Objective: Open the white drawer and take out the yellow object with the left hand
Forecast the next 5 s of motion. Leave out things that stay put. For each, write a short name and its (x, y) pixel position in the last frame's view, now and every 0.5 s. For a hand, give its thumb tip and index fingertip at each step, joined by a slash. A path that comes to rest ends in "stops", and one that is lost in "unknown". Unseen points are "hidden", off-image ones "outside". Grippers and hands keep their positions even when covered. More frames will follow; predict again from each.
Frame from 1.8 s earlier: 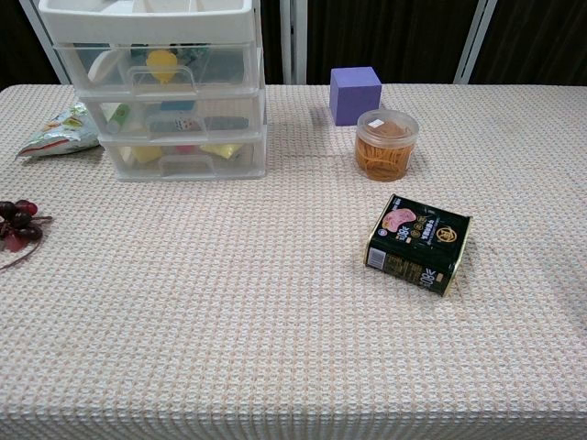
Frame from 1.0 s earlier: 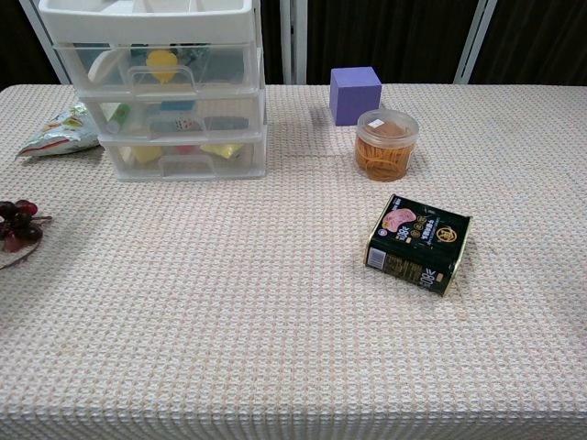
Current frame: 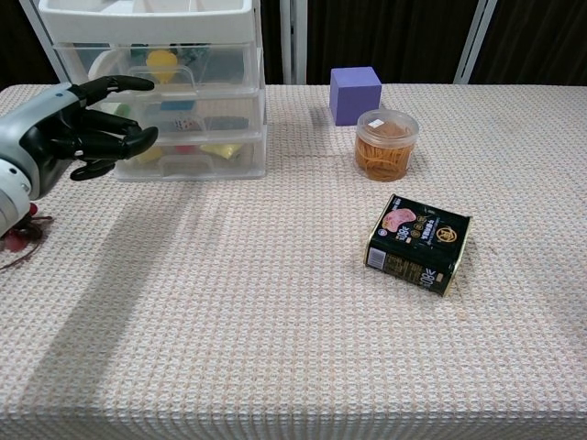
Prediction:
yellow rubber duck: (162, 65) (163, 64) (167, 62) (176, 62) (171, 69) (168, 76) (167, 78) (167, 78) (167, 78) (162, 96) (159, 109)
translucent plastic drawer: (160, 66) (162, 65) (164, 64) (168, 64) (163, 70) (159, 76) (158, 78) (158, 78) (158, 78) (153, 93) (148, 104)
left robot hand: (155, 131)/(152, 85) (176, 114)/(173, 79) (193, 100)/(191, 74) (193, 94)/(198, 75) (183, 104)/(192, 84) (166, 124)/(174, 94) (113, 131)/(127, 85) (83, 119)/(108, 69) (98, 112)/(127, 71) (87, 129)/(122, 101) (72, 143)/(114, 115)

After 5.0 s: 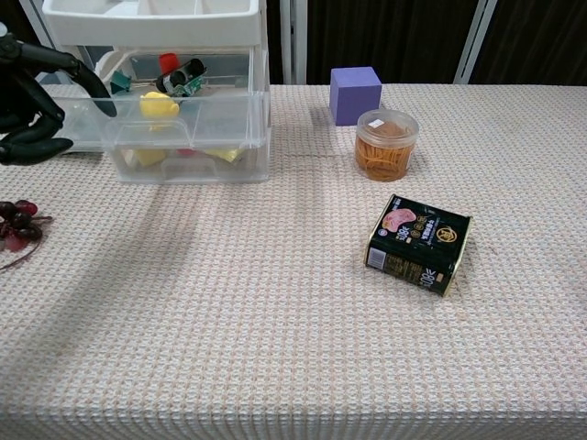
yellow rubber duck: (159, 109) (150, 113) (150, 113) (150, 113) (150, 113) (147, 115) (143, 104) (173, 42) (244, 163) (315, 219) (365, 192)
left robot hand: (72, 143)/(114, 115) (28, 71)/(80, 23) (96, 84)/(149, 36) (116, 105)/(176, 74) (109, 122)/(175, 92) (107, 137)/(170, 109) (126, 101)/(160, 95) (152, 51)/(193, 35) (223, 151)/(257, 138) (258, 202)/(310, 165) (247, 190)/(330, 113)

